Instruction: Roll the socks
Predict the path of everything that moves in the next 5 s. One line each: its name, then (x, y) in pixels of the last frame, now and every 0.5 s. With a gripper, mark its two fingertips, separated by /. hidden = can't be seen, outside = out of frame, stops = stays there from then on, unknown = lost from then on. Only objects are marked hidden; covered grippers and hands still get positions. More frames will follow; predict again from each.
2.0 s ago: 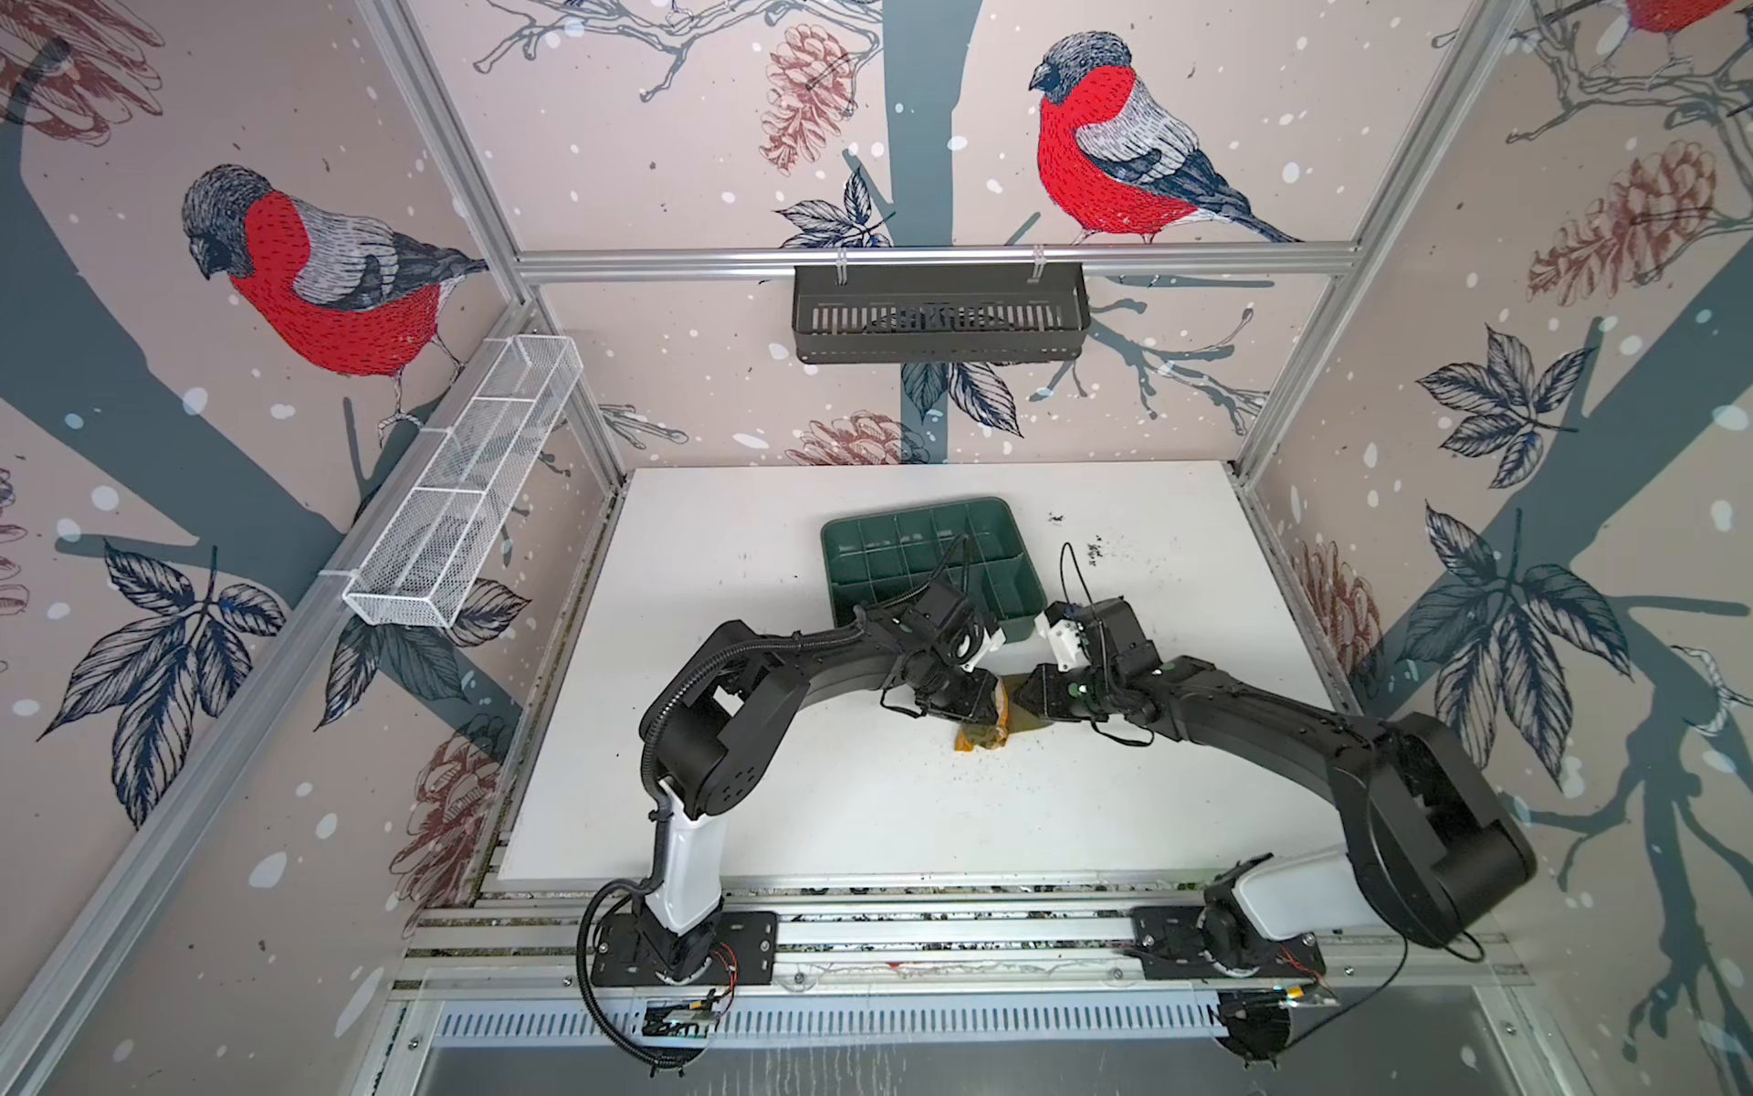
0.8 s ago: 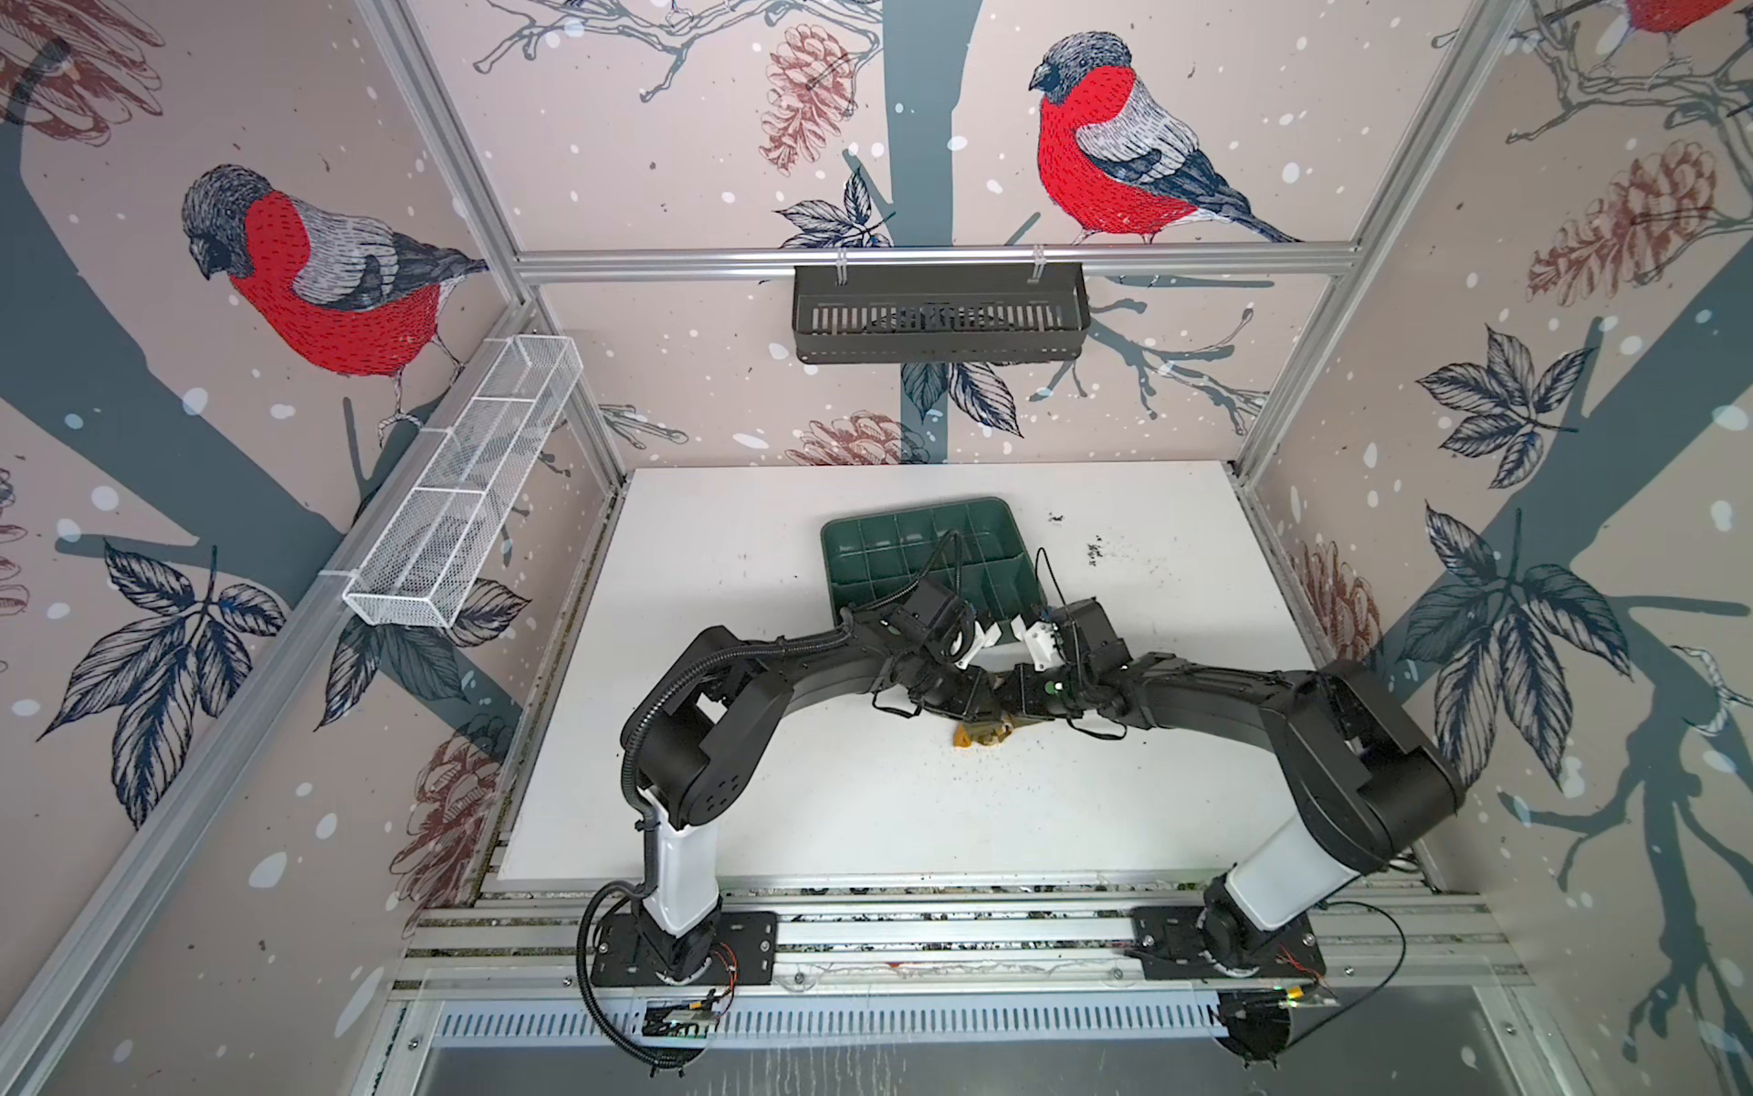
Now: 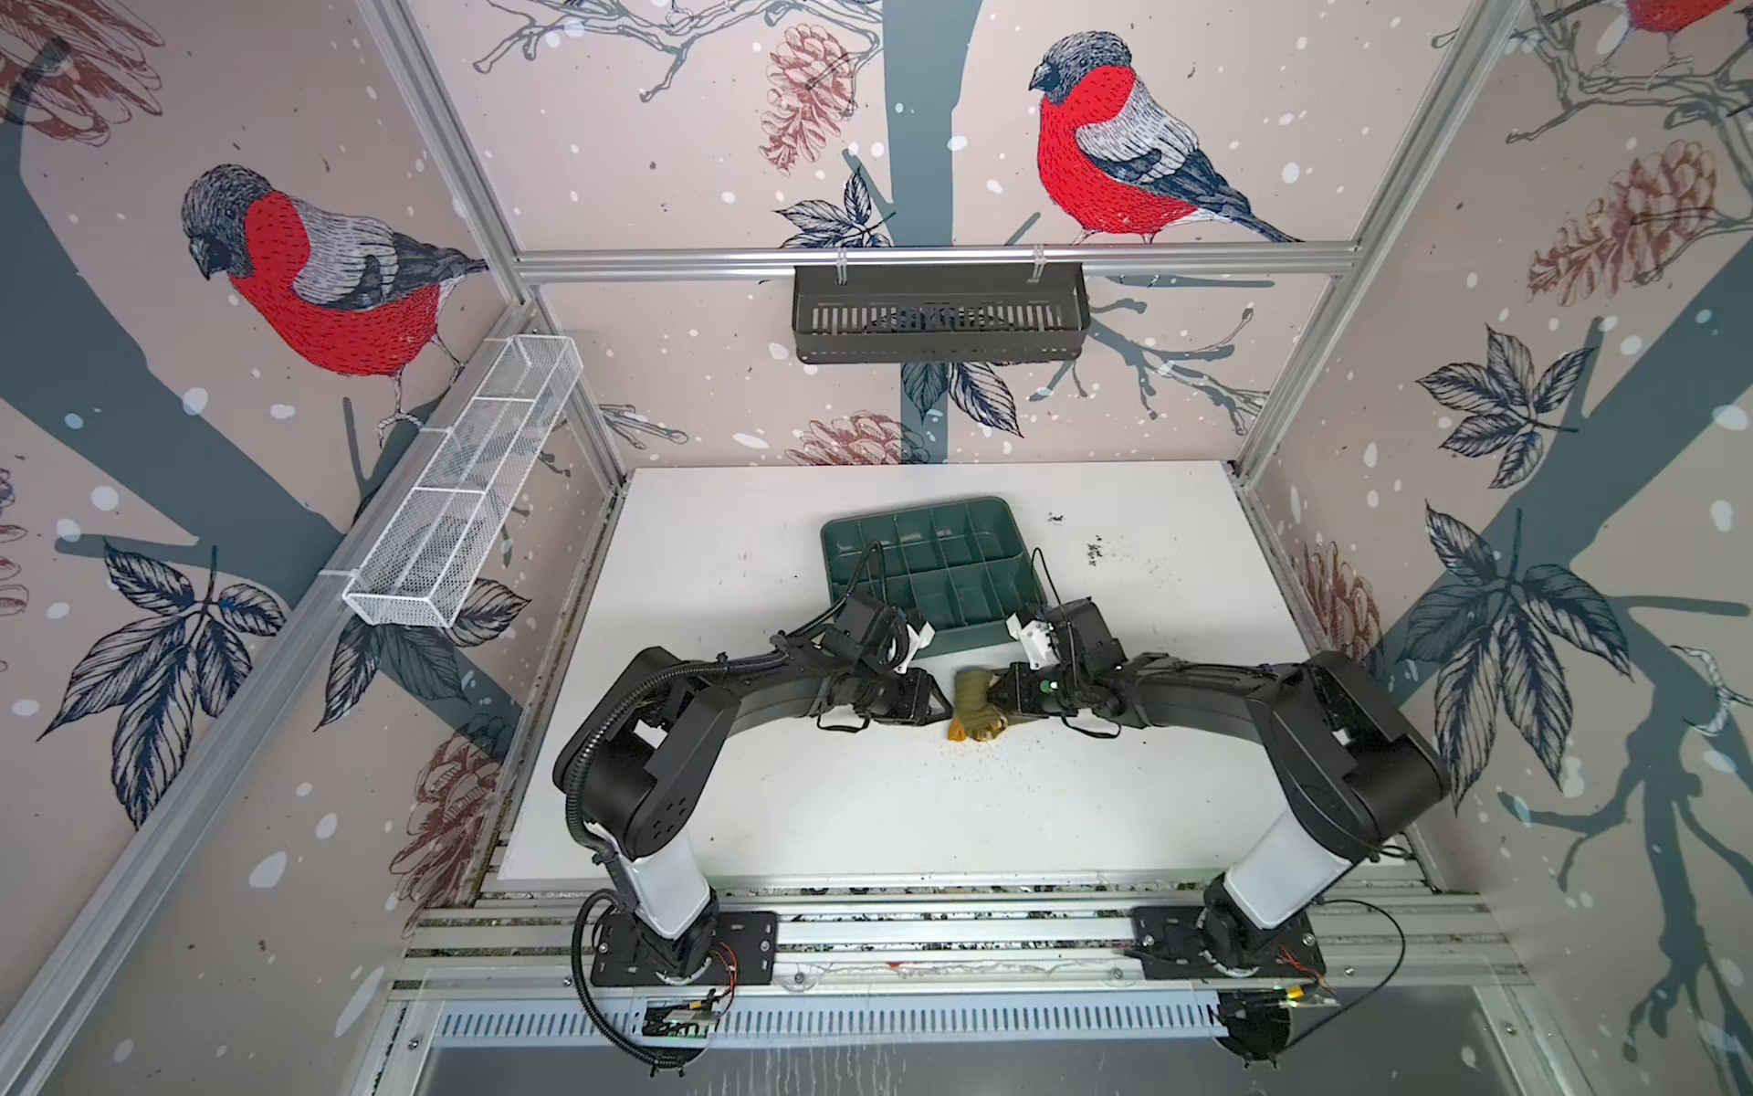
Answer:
olive and orange socks: (981, 704) (975, 706) (970, 707) (962, 712) (951, 720) (945, 731) (945, 732) (953, 730) (961, 729) stops
robot's right gripper: (988, 698)/(993, 698) (985, 700)/(990, 700) (981, 701)/(985, 701) (972, 704)/(976, 704) (959, 715)/(963, 715) (957, 729)/(962, 730) (954, 729)/(966, 730) (996, 706)/(1014, 708) (1013, 716)/(1034, 719) (1012, 723)/(1015, 723) (1013, 726)/(1013, 726)

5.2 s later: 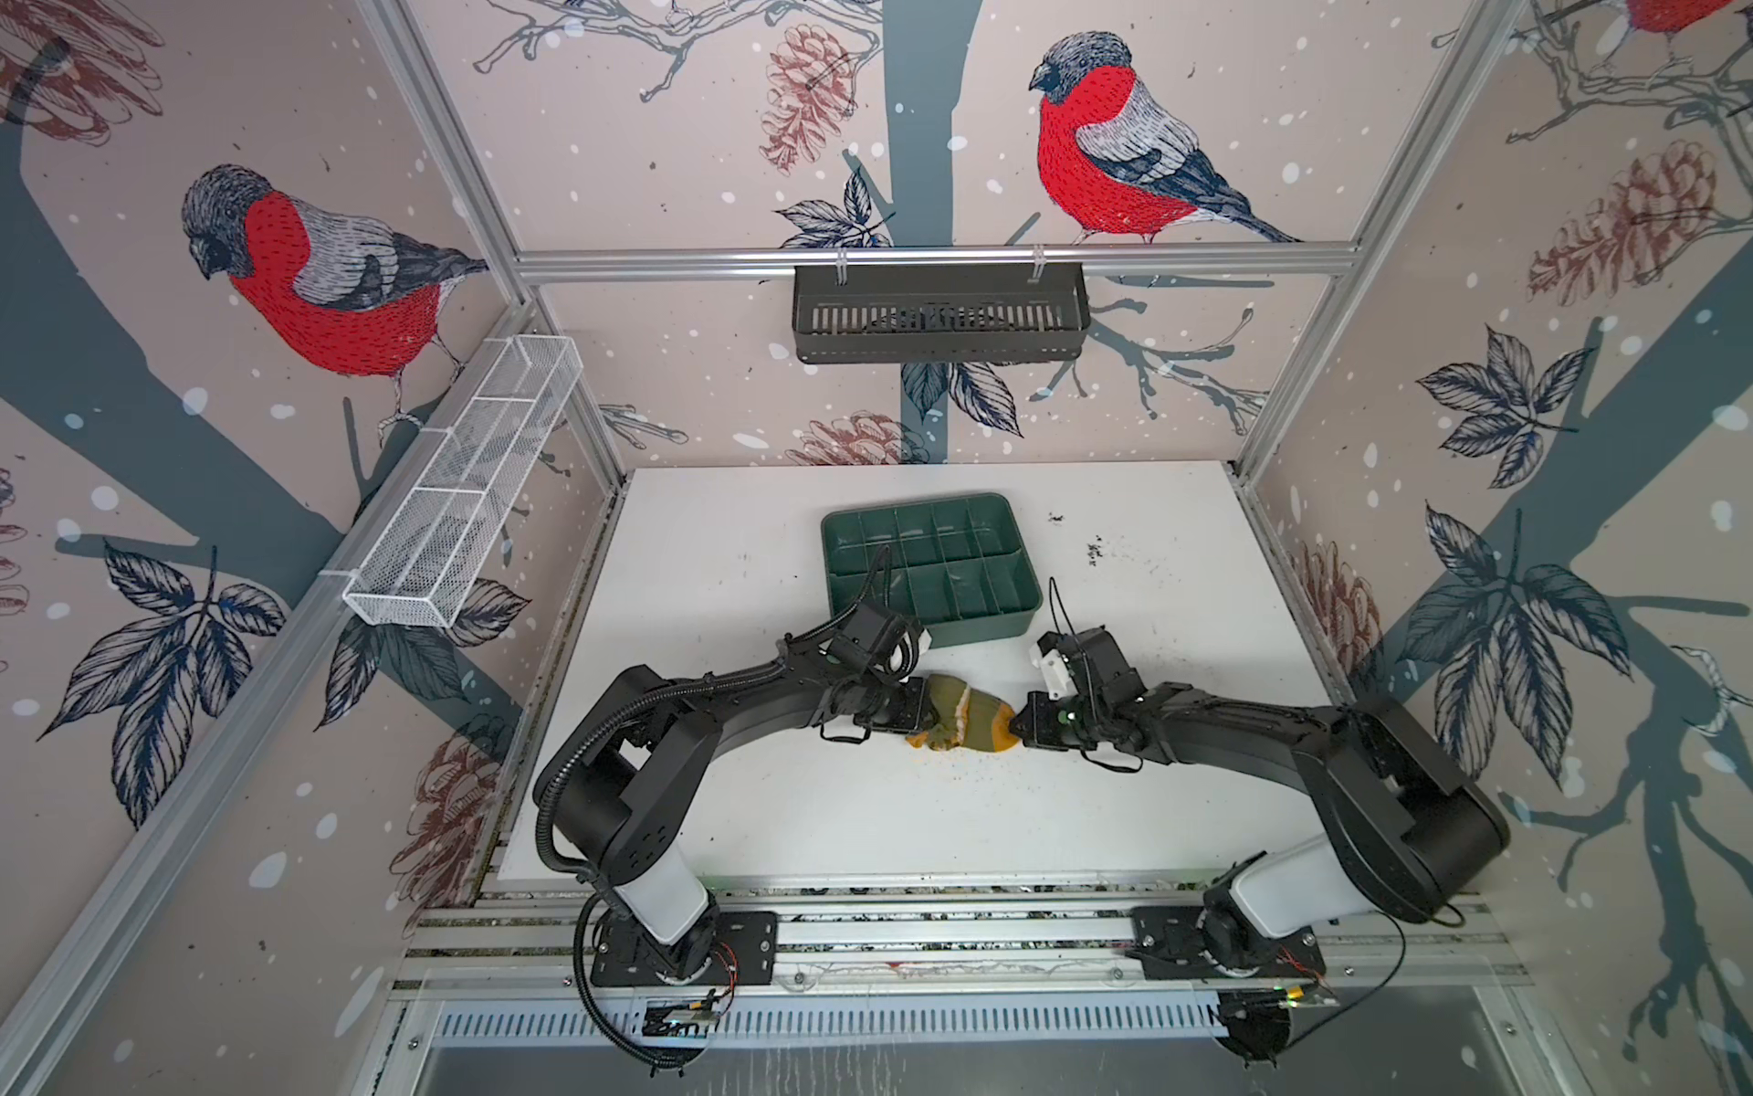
robot's right gripper: (1011, 728)/(1012, 728) (1009, 724)/(1017, 726) (997, 709)/(1000, 709) (969, 711)/(970, 712) (963, 708)/(964, 708) (959, 725)/(959, 725) stops

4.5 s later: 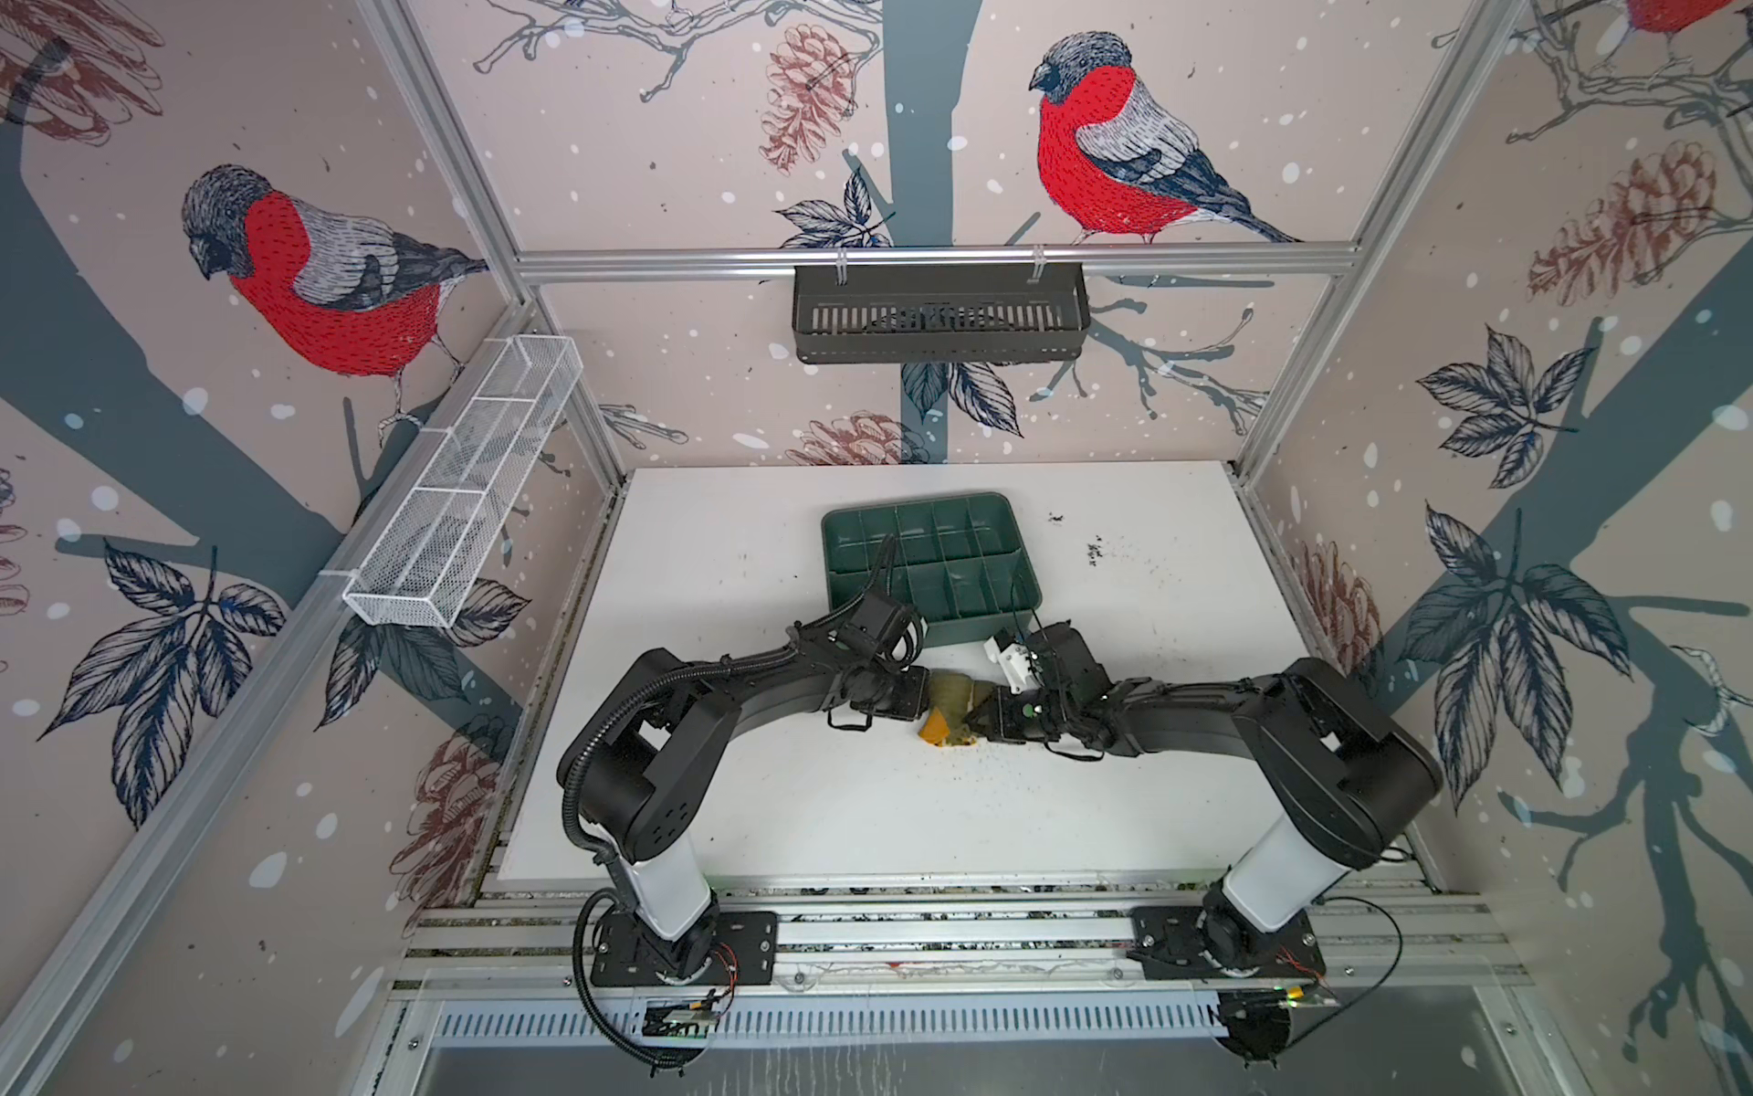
olive and orange socks: (953, 710) (961, 704) (969, 702) (974, 701) (984, 702) (1000, 707) stops
robot's left gripper: (920, 704)/(928, 705) (942, 699)/(950, 700) (960, 697)/(968, 699) (973, 698)/(981, 700) (979, 697)/(987, 698) (984, 696)/(992, 698) stops
robot's right gripper: (967, 723)/(967, 723) (971, 721)/(971, 721) (972, 718)/(981, 719) (979, 717)/(990, 718) (986, 719)/(1008, 722) (1018, 703)/(1040, 708) (1047, 701)/(1066, 708) (1040, 703)/(1055, 709) stops

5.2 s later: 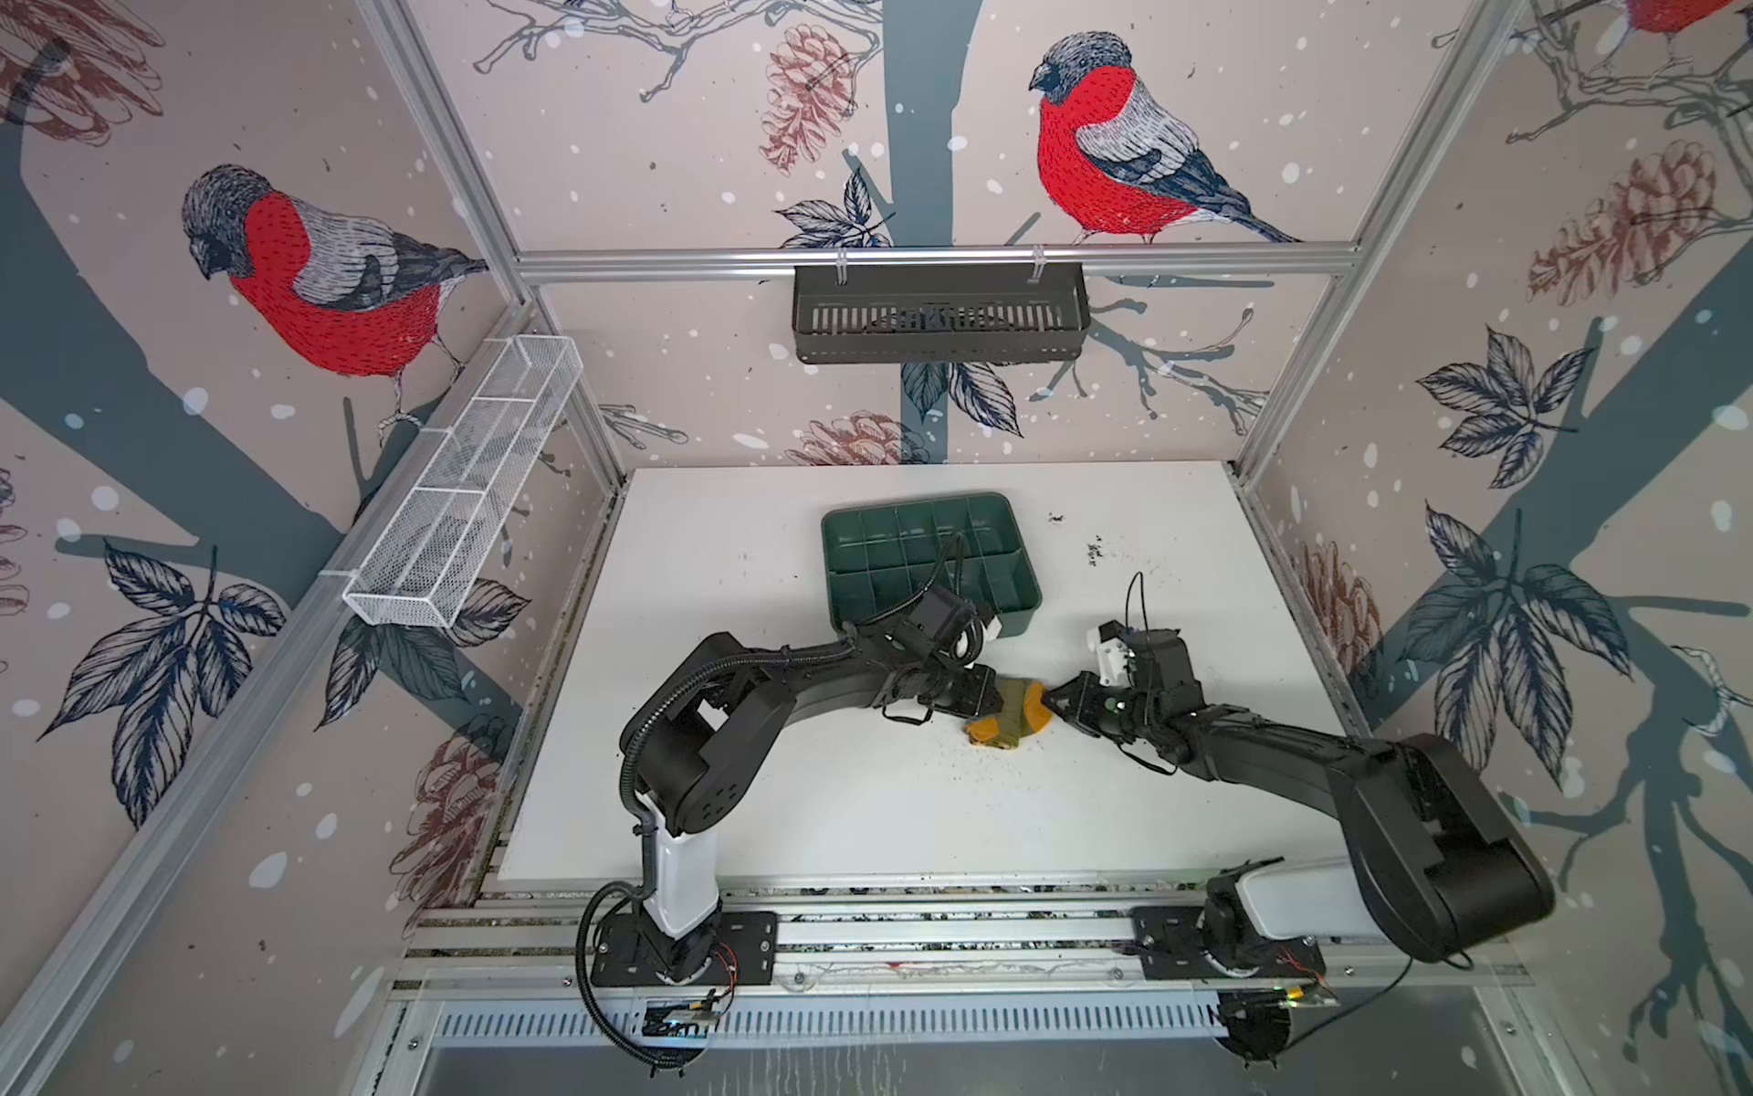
robot's left gripper: (995, 705)/(1001, 706) (994, 706)/(1001, 708) (991, 711)/(998, 713) (983, 714)/(989, 716) (976, 716)/(982, 717) (973, 716)/(979, 716) (956, 701)/(966, 702) (964, 688)/(974, 689) (972, 698)/(979, 698) (971, 716)/(974, 716) (976, 712)/(978, 712)
robot's right gripper: (1043, 699)/(1046, 701) (1032, 696)/(1033, 696) (1001, 697)/(1002, 697) (988, 699)/(993, 701) (988, 707)/(993, 708) (983, 712)/(988, 712) (980, 717)/(983, 717) (980, 719)/(983, 719) (981, 719)/(983, 719) (984, 717)/(985, 716) (1002, 722)/(1002, 722)

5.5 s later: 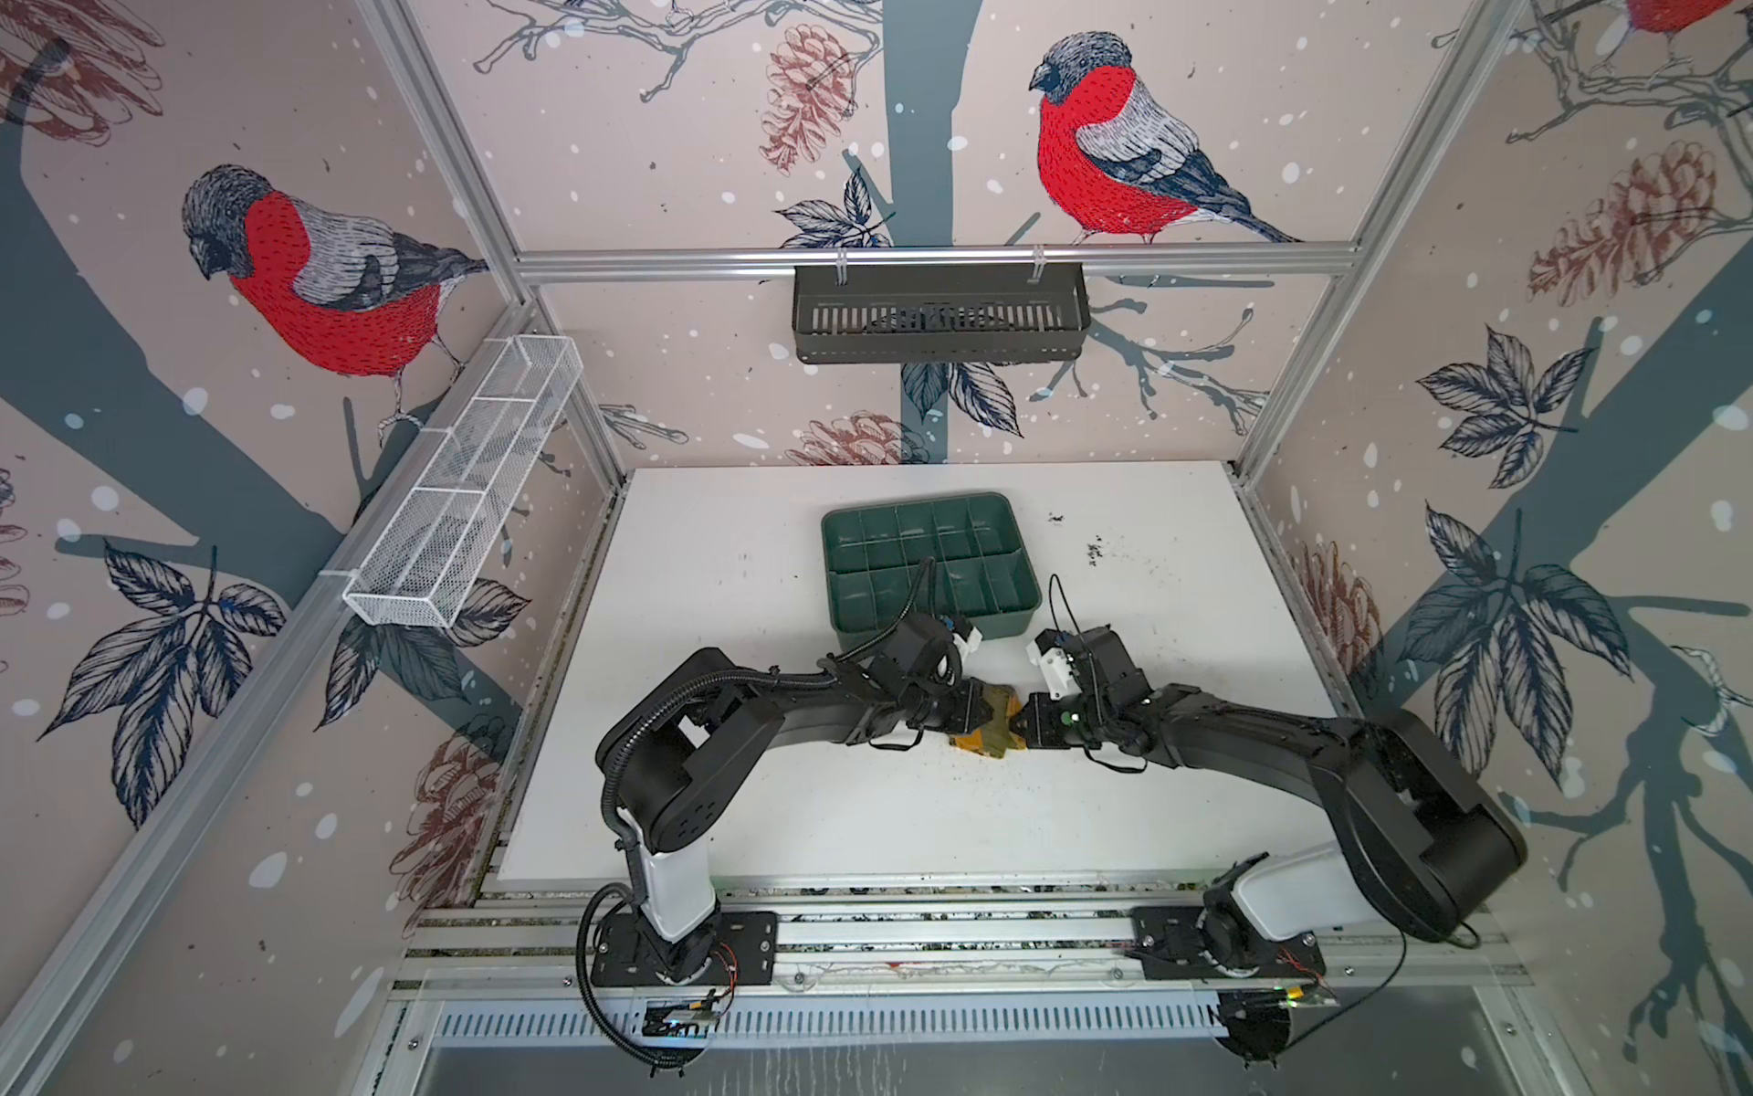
robot's right gripper: (1011, 725)/(1012, 725) (1017, 725)/(1017, 725) (1001, 721)/(1002, 722) (983, 729)/(987, 730) (966, 730)/(978, 730) (959, 721)/(976, 722) (959, 721)/(977, 722) (960, 724)/(977, 724) (960, 725)/(977, 725) (960, 720)/(978, 724) (964, 706)/(985, 712)

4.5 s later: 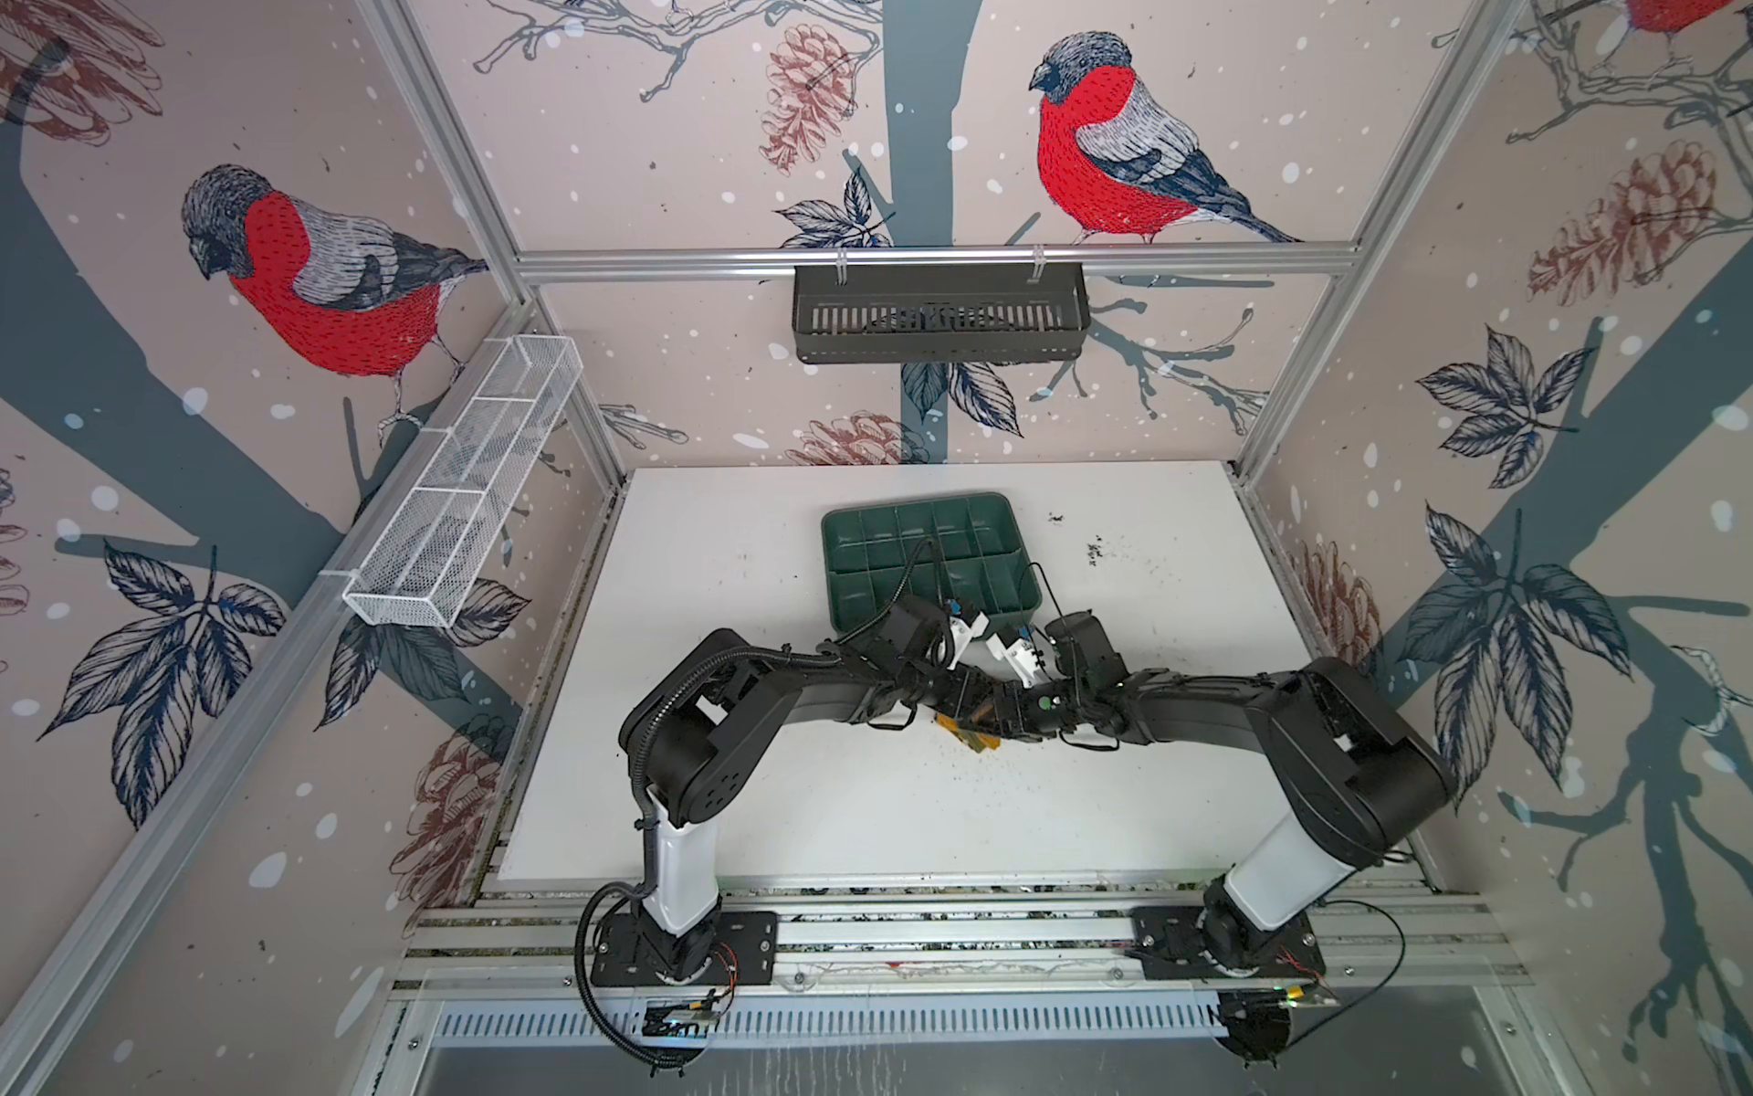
olive and orange socks: (970, 718) (973, 725) (975, 730) (974, 732) (972, 732) (972, 732) (972, 732) (972, 732) (972, 729) (981, 707) (990, 670)
robot's left gripper: (988, 703)/(990, 703) (991, 705)/(991, 705) (991, 720)/(991, 720) (990, 719)/(990, 719) (991, 719)/(991, 719) (992, 720)/(992, 720) (995, 719)/(995, 719) (998, 718)/(999, 718) (996, 711)/(996, 711) (968, 695)/(970, 695) (938, 673)/(940, 674)
robot's right gripper: (960, 720)/(978, 724) (964, 706)/(985, 712) (999, 702)/(1022, 709) (1014, 751)/(1033, 762) (1001, 748)/(1015, 759) (986, 742)/(999, 754) (976, 736)/(987, 750) (977, 736)/(984, 748) (976, 737)/(979, 740) (984, 726)/(989, 727) (1001, 694)/(1006, 694)

